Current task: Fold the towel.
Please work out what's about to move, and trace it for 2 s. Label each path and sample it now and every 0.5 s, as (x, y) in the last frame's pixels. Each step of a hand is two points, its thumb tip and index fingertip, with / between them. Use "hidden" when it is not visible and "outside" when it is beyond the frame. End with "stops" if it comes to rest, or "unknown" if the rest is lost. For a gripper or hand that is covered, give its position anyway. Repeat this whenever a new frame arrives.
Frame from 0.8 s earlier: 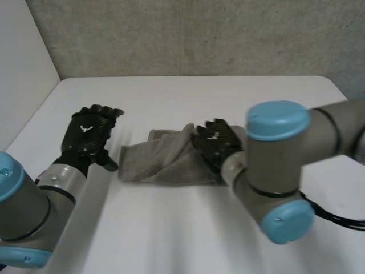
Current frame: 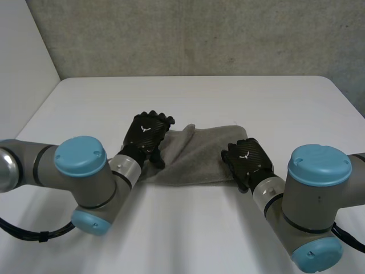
gray towel: (187, 156) (187, 156) (187, 156) (213, 170) (203, 178)
left hand: (161, 166)/(173, 123) (155, 169)/(162, 124) (148, 172)/(152, 126) (141, 157)/(144, 107) (145, 152)/(148, 98)
right hand: (240, 186)/(225, 158) (240, 184)/(226, 159) (240, 182)/(227, 159) (267, 154)/(256, 137) (193, 173)/(186, 158)

